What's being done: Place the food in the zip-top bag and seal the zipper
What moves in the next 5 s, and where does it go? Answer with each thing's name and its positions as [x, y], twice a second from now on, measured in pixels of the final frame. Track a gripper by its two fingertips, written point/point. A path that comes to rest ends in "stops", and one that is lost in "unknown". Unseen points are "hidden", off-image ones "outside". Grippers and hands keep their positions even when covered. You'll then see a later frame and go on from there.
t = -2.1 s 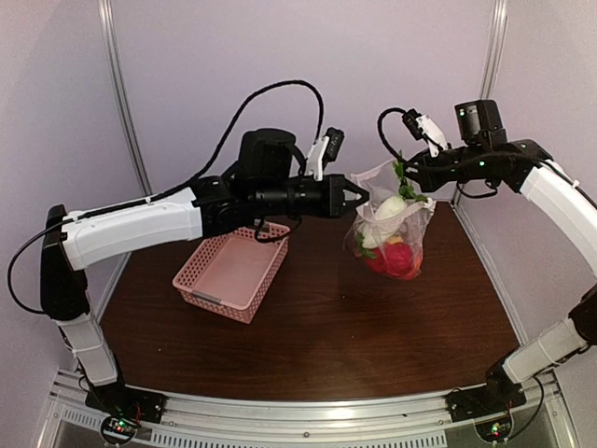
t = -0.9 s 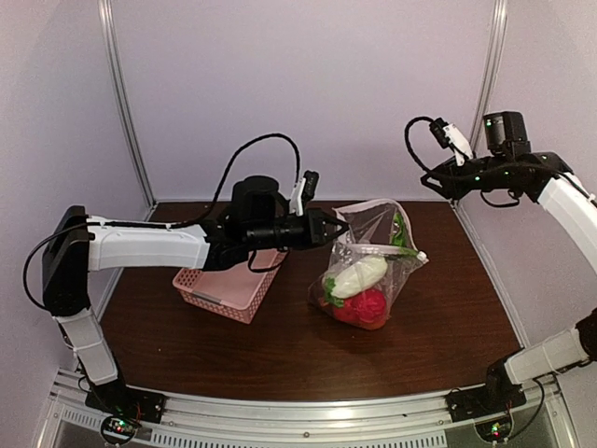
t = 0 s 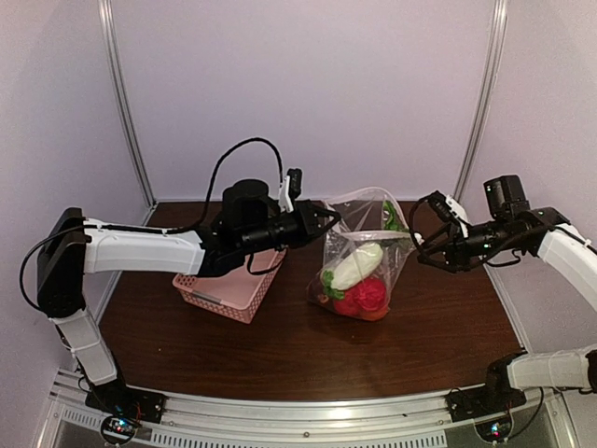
clear zip-top bag of toy food: [363, 256] [361, 255] [367, 253] [373, 251] [361, 264] [356, 272] [356, 273] stops
robot's left gripper: [338, 216]/[338, 216] [337, 217]/[337, 217] [317, 199]/[329, 197] [310, 183]/[327, 198] [316, 177]/[331, 208] [368, 199]/[377, 214] [391, 202]/[396, 214] [390, 207]/[395, 217] [391, 215]/[394, 221] [392, 222]/[393, 223] [392, 220]/[393, 222]
robot's right gripper: [418, 259]/[422, 246] [411, 241]/[412, 240] [413, 197]/[413, 197] [400, 210]/[400, 209] [394, 206]/[394, 205] [389, 222]/[389, 222] [390, 224]/[390, 224] [390, 224]/[390, 224] [390, 226]/[390, 226] stops

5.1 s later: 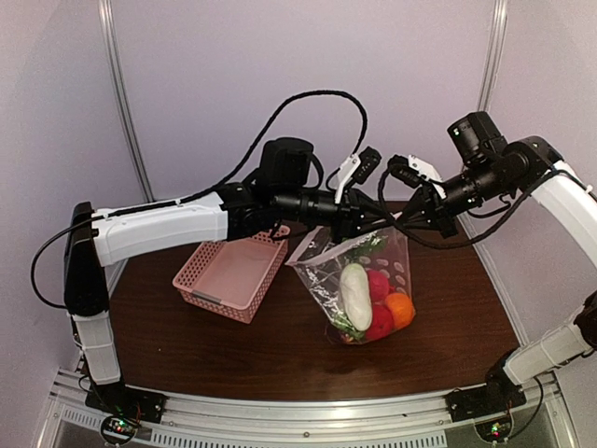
clear zip-top bag of toy food: [359, 277] [367, 277] [374, 274] [378, 272] [386, 266] [390, 263] [392, 260] [394, 257] [395, 243] [388, 234] [383, 276]
robot's left gripper: [391, 220]/[391, 222] [382, 225]/[383, 227] [373, 228]/[374, 230] [363, 233]/[364, 234] [349, 237]/[350, 239] [338, 242]/[339, 244] [335, 247]/[336, 249] [333, 245]/[333, 247] [358, 207]/[359, 209] [343, 204]/[350, 210] [302, 210]/[321, 233]
robot's right gripper: [397, 224]/[397, 224] [409, 220]/[409, 219] [421, 215]/[421, 214] [428, 212]/[428, 212] [436, 208]/[436, 207] [438, 204]/[438, 204] [437, 204]/[437, 204] [437, 204]/[437, 203] [430, 177]/[430, 176] [433, 206]/[435, 202] [433, 223]/[440, 207]

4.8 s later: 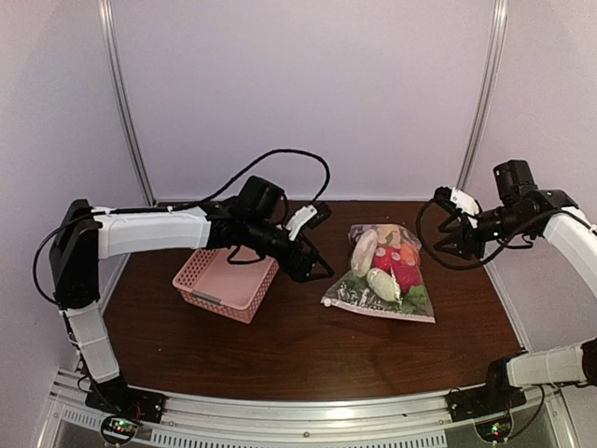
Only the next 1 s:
robot's left gripper: [317, 254]/[332, 274] [240, 171]/[273, 191] [179, 191]/[216, 198]
robot's right gripper: [435, 247]/[440, 229] [424, 195]/[446, 180] [436, 178]/[466, 175]

